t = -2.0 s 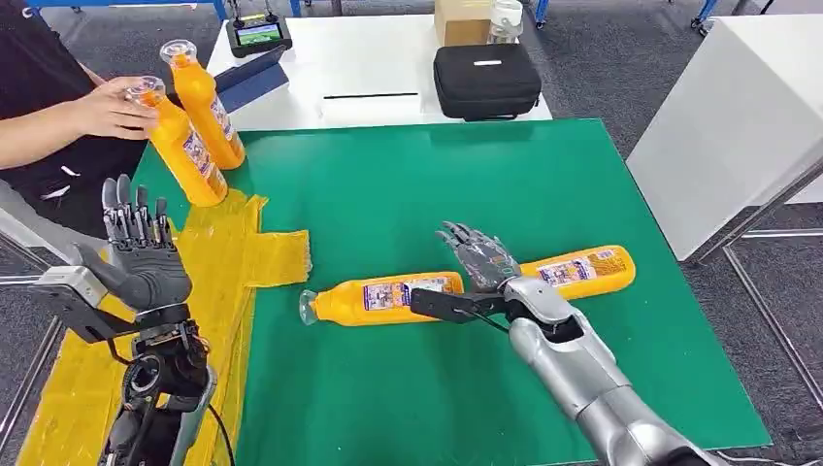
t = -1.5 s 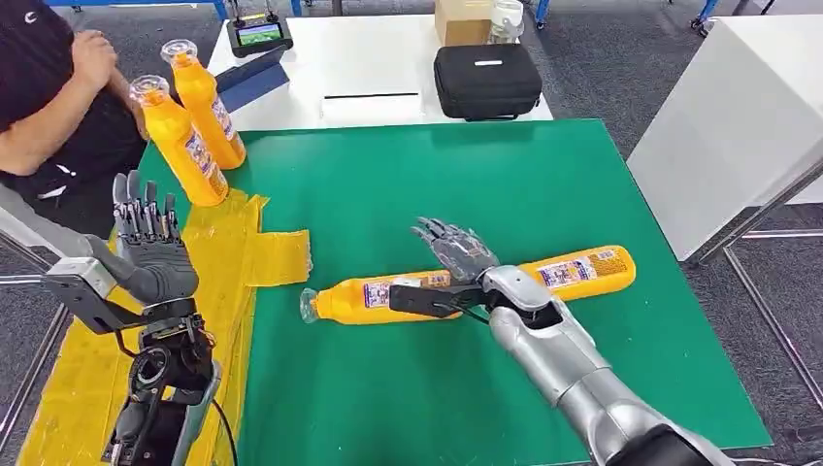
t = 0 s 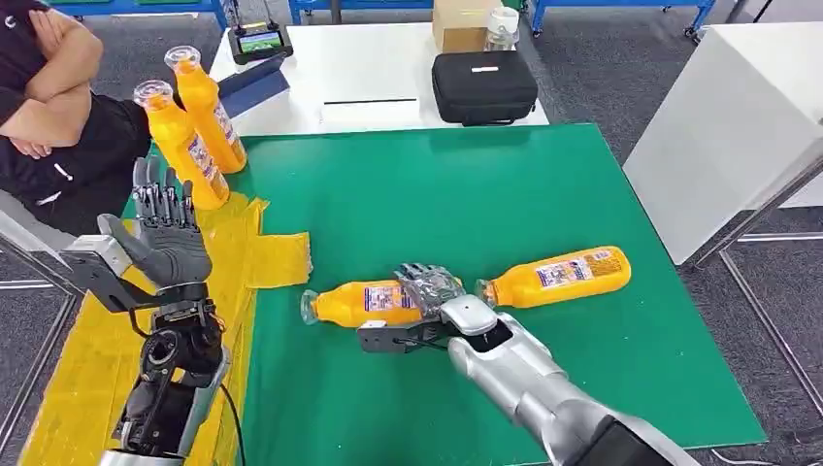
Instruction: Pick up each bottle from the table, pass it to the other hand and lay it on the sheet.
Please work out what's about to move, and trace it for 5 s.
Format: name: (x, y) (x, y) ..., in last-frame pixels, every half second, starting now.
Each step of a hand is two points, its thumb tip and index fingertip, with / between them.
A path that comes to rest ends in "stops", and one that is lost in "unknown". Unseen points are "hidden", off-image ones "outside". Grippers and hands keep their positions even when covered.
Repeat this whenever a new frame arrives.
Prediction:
orange detergent bottle: (386, 300) (388, 310) (395, 302) (421, 254) (432, 202) (364, 185) (322, 205) (280, 224) (270, 229) (282, 226) (288, 223)
left robot hand: (104, 216)/(140, 158) (108, 194)/(146, 138) (114, 194)/(151, 141) (157, 204)/(139, 160) (205, 214)/(141, 175) (232, 213)/(203, 170) (236, 210)/(201, 165) (239, 207)/(200, 160) (250, 208)/(218, 165) (266, 211)/(248, 176) (278, 214)/(271, 185)
right robot hand: (397, 324)/(393, 272) (406, 330)/(400, 284) (420, 324)/(411, 279) (440, 291)/(444, 234) (445, 256)/(459, 186) (389, 240)/(395, 168) (352, 251)/(355, 186) (316, 261)/(315, 203) (306, 263)/(305, 206) (315, 258)/(314, 199) (320, 257)/(319, 193)
human hand on the right: (45, 139)/(49, 153) (48, 152)/(52, 166) (53, 160)/(58, 171) (46, 159)/(50, 170) (39, 155)/(43, 166) (45, 149)/(48, 159) stops

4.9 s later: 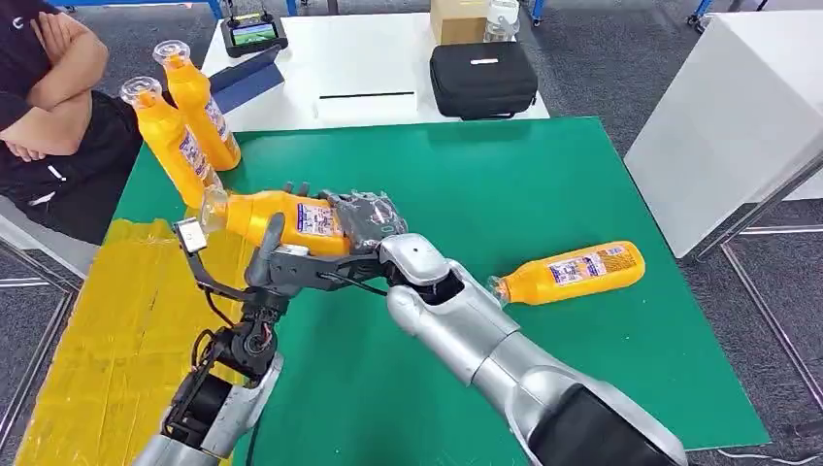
orange detergent bottle: (291, 223) (280, 224) (269, 226) (259, 228) (253, 226) (248, 223) (242, 221) (232, 222) (209, 220) (161, 212) (195, 241)
left robot hand: (279, 214)/(273, 185) (273, 214)/(266, 185) (267, 215)/(259, 184) (261, 215)/(252, 183) (249, 211)/(240, 180) (237, 208)/(227, 177) (225, 204)/(215, 175) (211, 203)/(204, 177) (193, 200)/(176, 175) (174, 199)/(128, 172) (202, 245)/(184, 208)
right robot hand: (321, 255)/(321, 193) (315, 264)/(311, 195) (310, 273)/(301, 197) (304, 282)/(291, 198) (306, 280)/(301, 202) (308, 278)/(311, 206) (310, 278)/(320, 210) (313, 285)/(327, 220) (336, 305)/(349, 240) (387, 308)/(400, 237) (424, 291)/(438, 221)

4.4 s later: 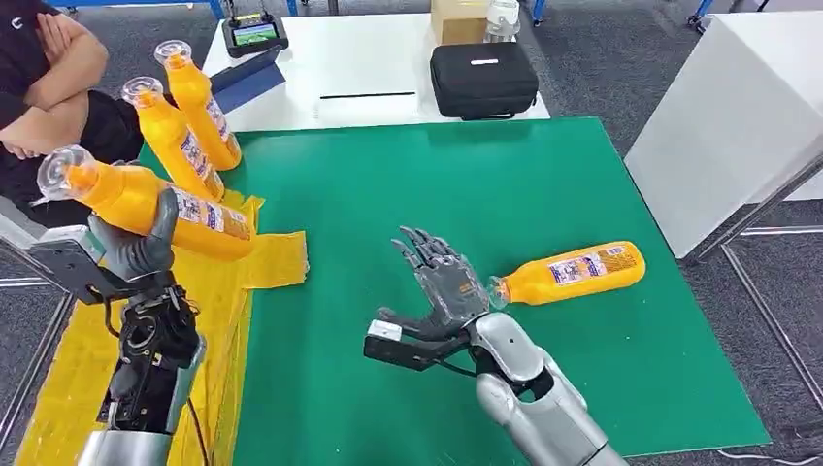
orange detergent bottle: (154, 206) (189, 235) (223, 264) (257, 293) (267, 286) (276, 279) (278, 278) (278, 278) (270, 276) (233, 264) (114, 180)
left robot hand: (168, 189)/(117, 165) (197, 236)/(173, 201) (225, 282)/(228, 237) (253, 328)/(284, 273) (264, 318)/(286, 257) (276, 307)/(288, 240) (280, 292)/(286, 232) (239, 262)/(247, 210) (62, 198)/(90, 138) (22, 215)/(49, 136) (42, 209)/(68, 139)
right robot hand: (379, 312)/(392, 241) (417, 294)/(430, 224) (454, 277)/(469, 207) (491, 260)/(507, 191) (494, 262)/(509, 192) (496, 264)/(511, 193) (495, 266)/(511, 196) (504, 266)/(521, 195) (559, 265)/(577, 185) (620, 284)/(649, 203) (634, 278)/(658, 218)
human hand on the left: (64, 19)/(53, 14) (65, 20)/(54, 15) (66, 20)/(54, 15) (67, 21)/(55, 15) (80, 69)/(80, 72) (93, 118)/(106, 128) (128, 164)/(141, 178) (164, 203)/(176, 219) (180, 215)/(192, 236) (190, 237)/(175, 264) (96, 187)/(122, 200)
human hand on the right: (36, 145)/(40, 156) (36, 148)/(40, 158) (36, 150)/(40, 160) (36, 152)/(40, 162) (80, 127)/(80, 143) (125, 103)/(119, 125) (134, 96)/(132, 117) (135, 94)/(137, 113) stops

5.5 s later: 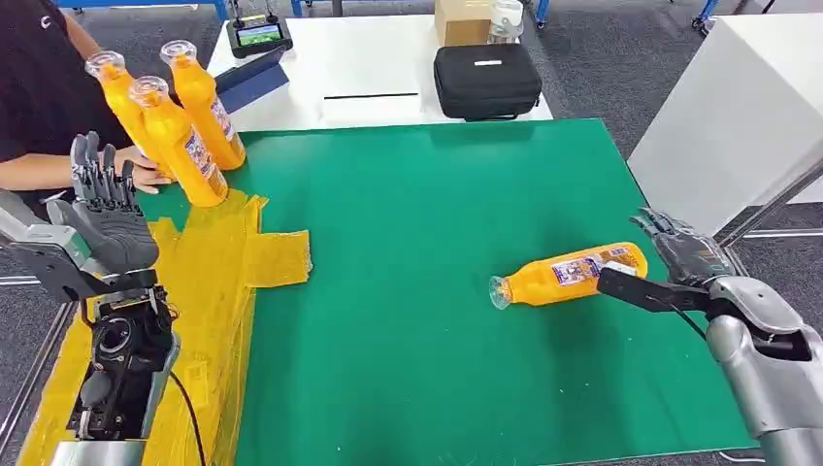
orange detergent bottle: (570, 274) (570, 274) (568, 276) (566, 277) (557, 276) (507, 256) (427, 219) (347, 182) (296, 191) (273, 198) (255, 205)
left robot hand: (53, 201)/(78, 136) (51, 197)/(77, 135) (67, 176)/(95, 116) (82, 156)/(112, 99) (96, 152)/(130, 99) (125, 169)/(174, 126) (166, 184)/(209, 137) (207, 198)/(244, 148) (216, 199)/(242, 156) (227, 197)/(234, 154) (231, 196)/(215, 152)
right robot hand: (610, 268)/(630, 218) (593, 272)/(595, 223) (592, 284)/(589, 237) (593, 296)/(586, 251) (588, 301)/(583, 260) (534, 295)/(531, 241) (459, 265)/(458, 204) (385, 234)/(386, 167) (347, 243)/(339, 176) (327, 237)/(323, 179) (310, 239)/(310, 184)
human hand on the left: (143, 151)/(165, 167) (116, 93)/(131, 107) (111, 134)/(128, 147) (99, 152)/(116, 166) (72, 96)/(91, 117) (111, 122)/(128, 139) (121, 141)/(138, 157) (131, 160)/(148, 175) (127, 151)/(143, 165) (116, 142)/(132, 157) (113, 143)/(130, 158)

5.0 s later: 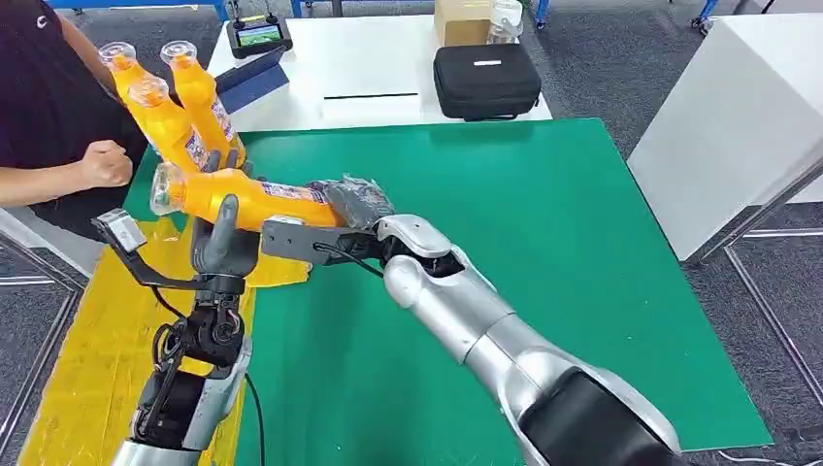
orange detergent bottle: (255, 205) (248, 207) (259, 210) (272, 211) (276, 211) (272, 211) (245, 206) (188, 189) (155, 205) (238, 274) (245, 278)
left robot hand: (231, 196)/(215, 152) (226, 192)/(211, 156) (231, 194)/(228, 161) (261, 197)/(257, 170) (271, 198)/(266, 173) (266, 198)/(260, 171) (239, 195)/(223, 164) (199, 179)/(150, 147) (186, 209)/(134, 169) (257, 309)/(271, 248) (277, 314)/(288, 255)
right robot hand: (310, 239)/(310, 184) (302, 241)/(305, 189) (307, 242)/(311, 192) (317, 242)/(324, 191) (320, 242)/(327, 189) (312, 244)/(315, 182) (296, 246)/(319, 182) (306, 262)/(319, 196) (366, 268)/(370, 201) (442, 257)/(451, 192) (445, 257)/(453, 192)
human hand on the left: (113, 143)/(130, 158) (123, 160)/(139, 171) (118, 158)/(134, 171) (125, 155)/(140, 168) (121, 156)/(135, 168) (122, 156)/(137, 168) (110, 146)/(125, 159) (61, 96)/(76, 112) (39, 84)/(50, 98) (127, 161)/(141, 173) (144, 190)/(157, 202)

